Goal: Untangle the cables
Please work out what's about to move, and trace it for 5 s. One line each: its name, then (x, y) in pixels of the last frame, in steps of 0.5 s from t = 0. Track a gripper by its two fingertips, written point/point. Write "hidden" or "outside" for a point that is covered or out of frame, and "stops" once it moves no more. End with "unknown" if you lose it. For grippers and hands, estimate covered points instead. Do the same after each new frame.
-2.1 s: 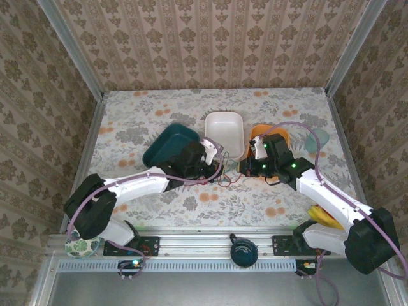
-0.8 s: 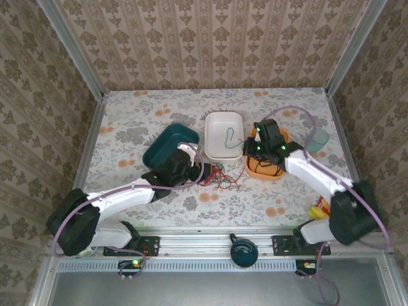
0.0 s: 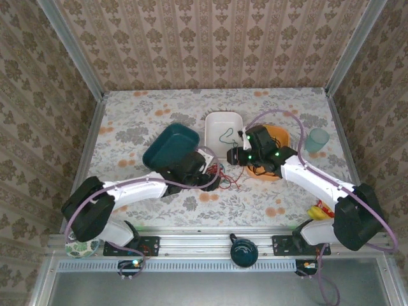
green cable: (222, 175) (222, 178) hidden hidden (223, 175) (230, 169) (240, 164) (232, 170) (234, 173) stops
green cable: (219, 171) (219, 172) hidden hidden (220, 174) (225, 171) (233, 168) (227, 171) (229, 173) hidden hidden
red cable: (220, 177) (217, 178) (214, 178) (214, 175) (215, 173) (214, 170) (215, 170) (212, 171) (209, 175) (207, 177) (205, 178)
red cable: (214, 176) (214, 177) (212, 177) (210, 175) (209, 173) (207, 172) (207, 173) (205, 176) (199, 181) (197, 183) (196, 185)
red cable: (226, 180) (224, 182) (217, 180) (218, 178) (220, 175) (215, 172) (215, 172) (213, 174) (209, 177) (208, 179) (207, 181)
robot's left gripper: (204, 172)/(217, 179) (207, 184)/(207, 184) (205, 186)/(205, 187) (205, 186)/(205, 186) (198, 182)/(202, 183) (201, 182)/(202, 182) (201, 182)/(202, 183) (203, 183)/(204, 183) (201, 183)/(202, 183) (191, 177)/(191, 178) (198, 172)/(212, 182)
robot's right gripper: (229, 156)/(238, 155) (228, 178)/(236, 177) (219, 189)/(227, 186) (223, 191)/(224, 191) (234, 175)/(234, 175) (249, 160)/(249, 160) (272, 152)/(272, 152) (239, 168)/(239, 168) (250, 165)/(251, 165) (258, 163)/(258, 163) (255, 163)/(256, 163)

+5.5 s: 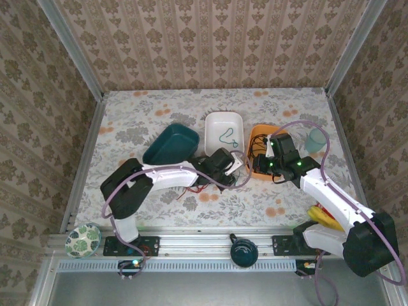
green cable: hidden hidden hidden (238, 171) (240, 171) (236, 173) (225, 174) (221, 172) (228, 170) stops
red cable: (204, 180) (204, 180) (204, 181) (204, 181) (204, 181) (202, 183) (198, 185) stops
red cable: (207, 184) (208, 184) (209, 184) (211, 184) (211, 183) (209, 185) (205, 190) (203, 193) (207, 192) stops
robot's left gripper: (227, 174)/(231, 179) (234, 170)/(234, 171) (228, 169)/(229, 169) (230, 171)/(236, 177) (235, 164)/(241, 169) (235, 171)/(235, 171) (219, 169)/(219, 170) (209, 164)/(212, 166) (220, 168)/(225, 174) (226, 172)/(229, 176) (226, 173)/(226, 173)
robot's right gripper: (254, 163)/(255, 164) (254, 163)/(254, 163) (257, 162)/(257, 162) (259, 161)/(259, 161) (258, 163)/(258, 163) (261, 161)/(261, 162) (264, 163)/(265, 164) (270, 161)/(270, 161) (271, 160)/(271, 160) (270, 161)/(270, 161) (274, 161)/(274, 161)

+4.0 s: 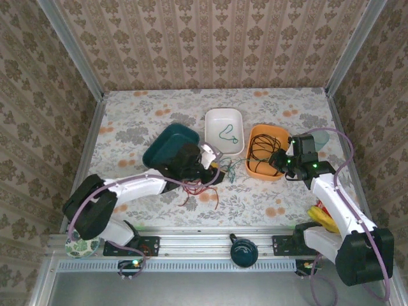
green cable: (239, 167) (240, 167) (240, 167) (235, 162) (231, 163) (228, 165) (235, 163) (249, 157) (250, 152) (234, 148) (226, 148)
green cable: (228, 170) (228, 170) (228, 170) (223, 164) (221, 163) (219, 165) (218, 161) (216, 155) (214, 152) (211, 152) (209, 152)
red cable: (198, 185) (198, 185) (198, 185) (196, 183) (196, 182) (196, 182) (200, 178) (206, 170) (210, 166) stops
red cable: (193, 189) (193, 189) (193, 189) (191, 187) (191, 187) (191, 187) (194, 184) (200, 179) stops
red cable: (207, 192) (207, 192) (207, 192) (207, 192) (207, 192) (207, 192) (210, 186) (216, 176) (219, 170) stops
robot's left gripper: (220, 168)/(225, 174) (226, 172)/(230, 175) (226, 174)/(226, 174) (218, 164)/(218, 164) (217, 169)/(217, 169) (218, 170)/(218, 170) (217, 169)/(217, 169) (204, 165)/(204, 166) (194, 169)/(194, 169) (190, 168)/(190, 168) (185, 167)/(186, 167)
robot's right gripper: (271, 160)/(271, 160) (270, 161)/(270, 161) (273, 161)/(274, 161) (267, 160)/(272, 162) (235, 166)/(244, 165) (226, 172)/(234, 171) (226, 167)/(226, 167) (254, 157)/(255, 157) (262, 155)/(263, 156) (238, 139)/(239, 139) (226, 145)/(235, 146)

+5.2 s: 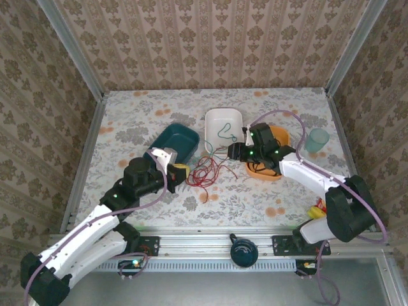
green cable: (208, 152) (214, 153) (223, 132) (226, 115) (223, 110) (224, 115) (226, 123) (224, 127) (221, 131) stops
red cable: (210, 167) (210, 167) (210, 167) (210, 167) (210, 167) (210, 167) (210, 167) (211, 166) (212, 166) (214, 164) (221, 160)
robot's left gripper: (188, 168)/(189, 168) (198, 157)/(198, 157) (209, 123)/(209, 123) (207, 128)/(207, 128) (208, 118)/(208, 118) (207, 129)/(207, 129) (210, 131)/(211, 131) (199, 131)/(214, 131) (183, 166)/(198, 169) (186, 170)/(201, 173) (188, 170)/(203, 174)
robot's right gripper: (229, 151)/(238, 152) (249, 139)/(260, 142) (258, 145)/(269, 148) (259, 145)/(270, 148) (259, 146)/(270, 149) (258, 147)/(270, 150) (256, 149)/(268, 152) (242, 155)/(253, 156) (223, 166)/(233, 165) (224, 159)/(227, 160) (227, 158)/(228, 158)

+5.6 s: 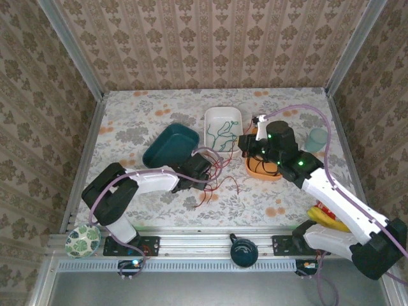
red cable: (228, 156) (244, 138) (251, 130) (246, 132) (237, 135) (228, 140) (209, 135) (189, 127) (175, 121) (169, 120) (160, 121)
red cable: (207, 179) (206, 181) (205, 182) (203, 181) (202, 180) (202, 179) (202, 178) (201, 178) (199, 177) stops
red cable: (223, 182) (222, 182) (221, 184) (221, 186) (221, 185) (222, 185) (221, 183) (221, 182) (217, 183) (213, 184) (218, 186)
robot's left gripper: (193, 175)/(203, 179) (199, 176)/(203, 177) (192, 175)/(206, 180) (197, 149)/(216, 160) (221, 139)/(237, 152) (227, 135)/(227, 135) (204, 109)/(205, 110) (167, 87)/(168, 87) (144, 76)/(145, 76) (154, 87)/(155, 87) (143, 90)/(144, 89)
robot's right gripper: (238, 138)/(239, 138) (267, 111)/(267, 111) (281, 98)/(281, 98) (254, 103)/(254, 103) (260, 99)/(260, 99) (269, 101)/(272, 101) (238, 145)/(250, 147) (242, 146)/(256, 149) (224, 156)/(237, 157) (195, 177)/(208, 171) (208, 185)/(208, 184)

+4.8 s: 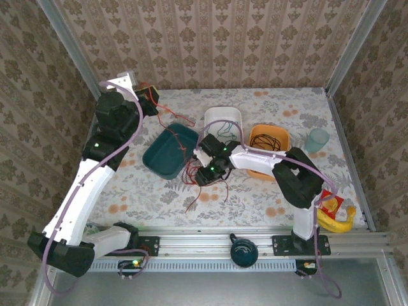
red cable: (170, 121) (143, 122) (155, 125) (168, 139) (170, 145) (171, 149) (168, 150) hidden (168, 147) stops
red cable: (193, 177) (200, 177) (204, 177) (204, 177) (204, 176) (204, 176) (206, 174) (211, 167) (215, 161) (217, 161) (197, 154)
red cable: (214, 184) (224, 189) (226, 187) (226, 187) (226, 186) (226, 185) (228, 183) (232, 171) (237, 157) (245, 146) (261, 144)
robot's left gripper: (153, 88)/(154, 87) (122, 89)/(123, 89) (138, 99)/(138, 98) (156, 122)/(157, 122) (162, 144)/(162, 144) (158, 146)/(167, 145) (159, 129)/(176, 128) (195, 162)/(211, 170) (209, 167)/(213, 169) (207, 167)/(208, 168) (190, 158)/(190, 158)
robot's right gripper: (199, 183)/(205, 180) (215, 189)/(216, 189) (217, 185)/(218, 185) (217, 184)/(217, 184) (216, 182)/(217, 182) (217, 181)/(218, 180) (218, 181)/(219, 181) (224, 168)/(224, 168) (226, 160)/(226, 160) (249, 153)/(250, 153) (263, 152)/(264, 153)

